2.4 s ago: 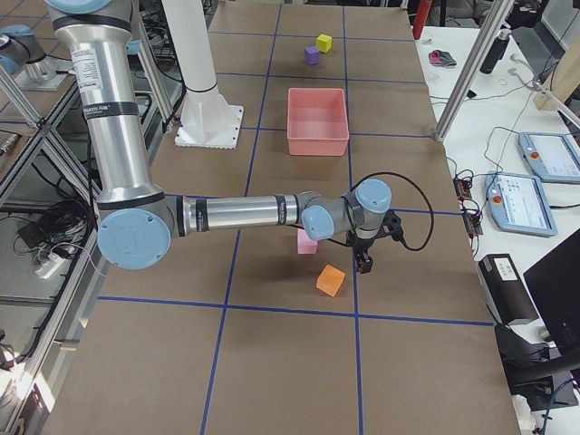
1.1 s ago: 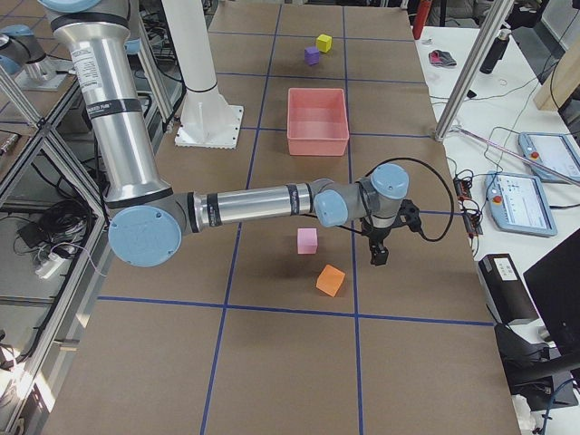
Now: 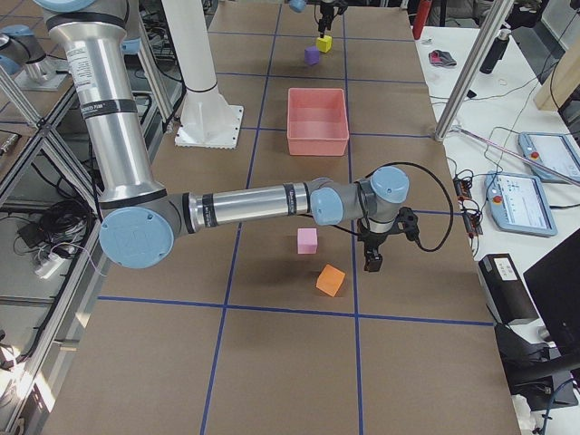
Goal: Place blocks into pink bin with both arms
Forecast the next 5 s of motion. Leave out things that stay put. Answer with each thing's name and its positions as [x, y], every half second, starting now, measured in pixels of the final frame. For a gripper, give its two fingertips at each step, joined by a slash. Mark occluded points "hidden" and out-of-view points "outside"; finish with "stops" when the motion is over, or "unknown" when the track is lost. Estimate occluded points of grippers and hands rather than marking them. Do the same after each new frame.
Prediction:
orange block: [330, 280] [330, 280] [330, 280] [330, 280] [330, 280] [332, 281] [332, 282] [333, 283] [334, 284] [334, 285] [344, 273]
yellow block: [324, 43] [324, 43] [324, 43] [324, 44] [324, 44] [324, 44] [326, 41] [329, 37] [329, 39] [326, 46] [321, 64]
robot's left gripper: [326, 33]/[320, 41] [324, 35]/[317, 42] [323, 37]/[316, 44] [322, 41]/[316, 47] [321, 44]/[317, 48] [321, 44]/[317, 48] [324, 45]/[320, 49] [327, 37]/[324, 40] [330, 34]/[328, 38] [322, 47]/[321, 50] [307, 71]/[306, 76]
robot's right gripper: [360, 242]/[367, 269] [359, 241]/[365, 268] [350, 239]/[357, 265] [335, 241]/[343, 265] [327, 257]/[336, 281] [322, 264]/[318, 288] [321, 271]/[313, 295] [329, 264]/[321, 288] [335, 263]/[325, 286] [333, 270]/[323, 292] [337, 272]/[329, 286]

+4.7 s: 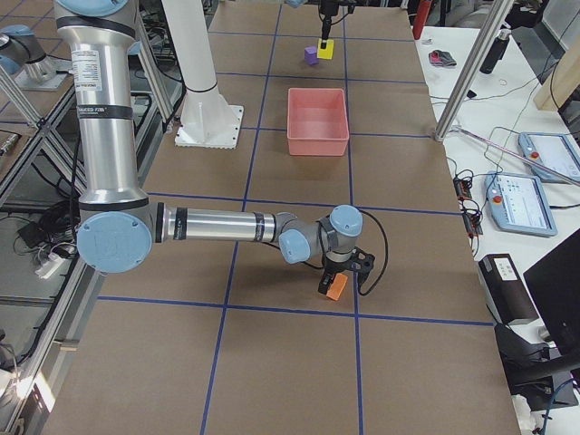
orange block: [334, 285] [350, 264] [360, 232] [357, 181] [341, 149] [319, 126] [313, 124] [311, 129] stops
yellow block: [325, 49] [319, 74] [314, 96] [312, 110] hidden hidden hidden [311, 115] stops
robot's left gripper: [315, 57]/[315, 61] [306, 78]/[305, 83] [311, 94]/[311, 100] [314, 93]/[313, 102] [321, 65]/[318, 74] [322, 47]/[316, 55] [318, 39]/[315, 49] [314, 41]/[318, 51] [315, 47]/[321, 55] [311, 48]/[318, 56] [307, 56]/[313, 63]
robot's right gripper: [333, 274]/[324, 292] [345, 262]/[338, 276] [365, 216]/[358, 229] [355, 156]/[347, 167] [335, 118]/[327, 128] [318, 111]/[311, 120] [313, 115]/[303, 129] [326, 116]/[315, 133] [335, 140]/[326, 159] [335, 151]/[326, 169] [331, 178]/[323, 197]

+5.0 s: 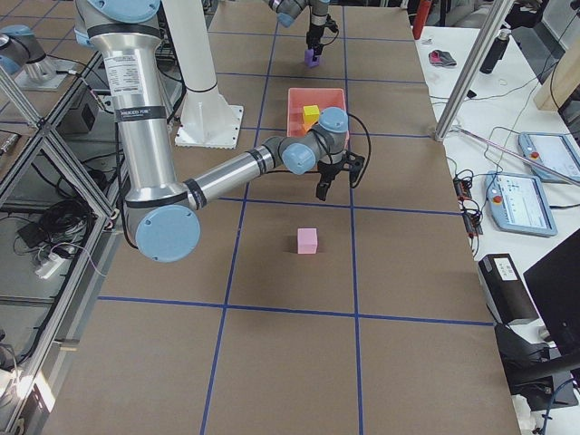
pink block: [307, 240] [307, 240] [307, 240] [308, 238] [309, 235] [322, 196] [325, 145] [311, 126] [305, 131] [299, 135] [295, 139]
purple block: [312, 57] [314, 57] [316, 56] [315, 65] [311, 82] [304, 96] [299, 110] [297, 120] stops
robot's left gripper: [307, 56]/[313, 63] [307, 59]/[311, 65] [308, 58]/[313, 63] [314, 57]/[319, 61] [309, 72]/[313, 77] [299, 97]/[302, 104] [295, 107]/[297, 114] [305, 92]/[310, 102] [325, 66]/[334, 73] [331, 61]/[341, 68] [334, 58]/[343, 64]
robot's right gripper: [331, 177]/[323, 196] [315, 212]/[308, 233] [310, 224]/[306, 246] [310, 229]/[309, 252] [308, 228]/[307, 249] [322, 198]/[321, 212] [331, 131]/[327, 143] [310, 114]/[306, 124] [297, 119]/[293, 128] [297, 117]/[291, 131] [315, 109]/[307, 126]

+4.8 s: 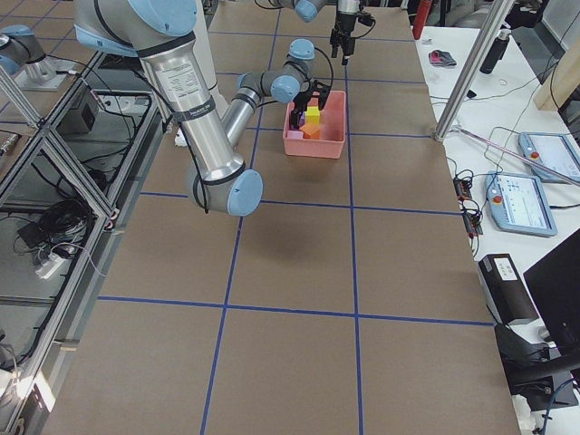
robot's left gripper: [332, 60]/[342, 67] [338, 43]/[345, 50] [342, 16]/[341, 24] outside/[335, 8] outside/[332, 3] outside/[327, 2] outside/[324, 1] stops
robot's right gripper: [305, 111]/[297, 128] [341, 119]/[331, 138] [359, 178]/[355, 201] [355, 226]/[356, 253] [354, 240]/[355, 268] [353, 243]/[354, 271] [351, 245]/[351, 274] [345, 250]/[345, 279] [345, 249]/[344, 278] [344, 246]/[344, 275] [341, 241]/[340, 270]

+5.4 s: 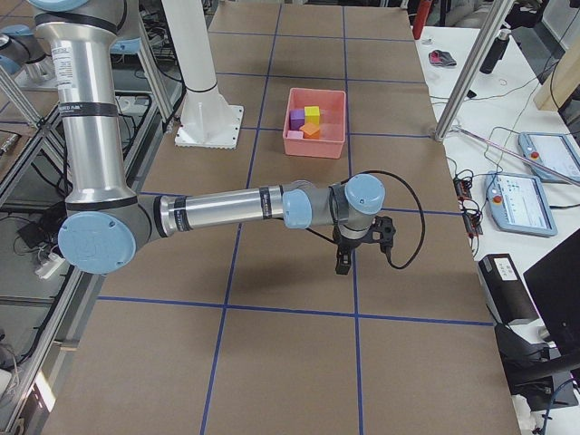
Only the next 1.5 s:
robot's right gripper: [340, 240]/[339, 269] [341, 241]/[340, 270] [344, 250]/[345, 278] [343, 252]/[344, 280]

